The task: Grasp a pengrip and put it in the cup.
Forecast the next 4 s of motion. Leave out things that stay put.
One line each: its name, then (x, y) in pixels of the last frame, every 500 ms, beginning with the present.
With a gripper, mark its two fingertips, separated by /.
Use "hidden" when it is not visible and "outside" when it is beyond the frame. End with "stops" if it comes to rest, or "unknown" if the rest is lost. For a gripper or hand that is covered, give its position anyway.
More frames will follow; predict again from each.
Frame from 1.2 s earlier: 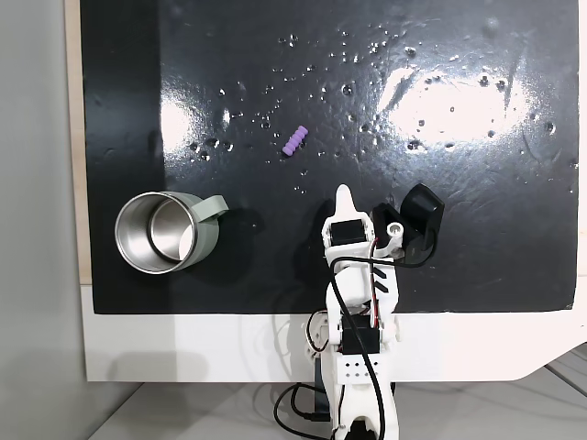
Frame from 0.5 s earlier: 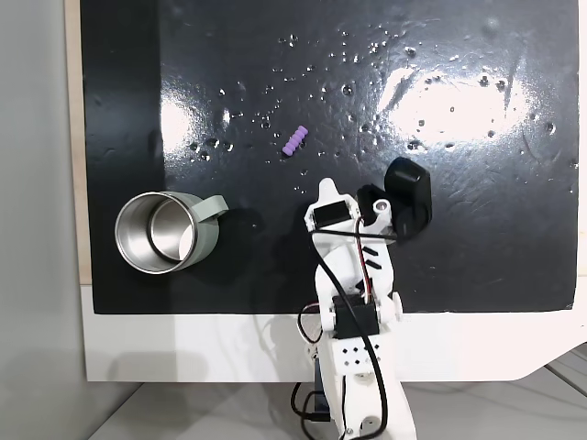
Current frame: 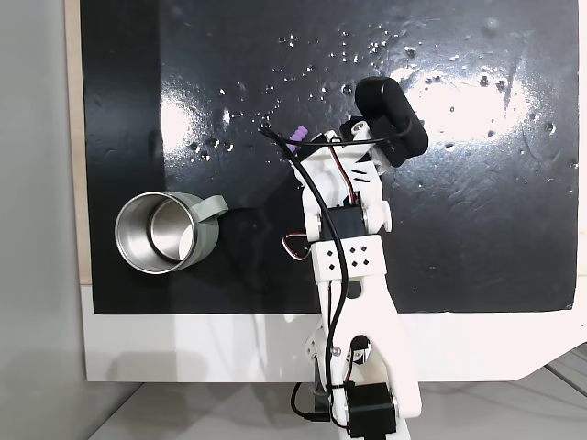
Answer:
gripper: (327, 141)/(327, 141) (327, 137)/(327, 137) (323, 132)/(308, 115) (312, 144)/(290, 124) (305, 146)/(304, 145) (276, 151)/(274, 150) (203, 201)/(202, 201) (169, 225)/(167, 225) (159, 229)/(109, 223)

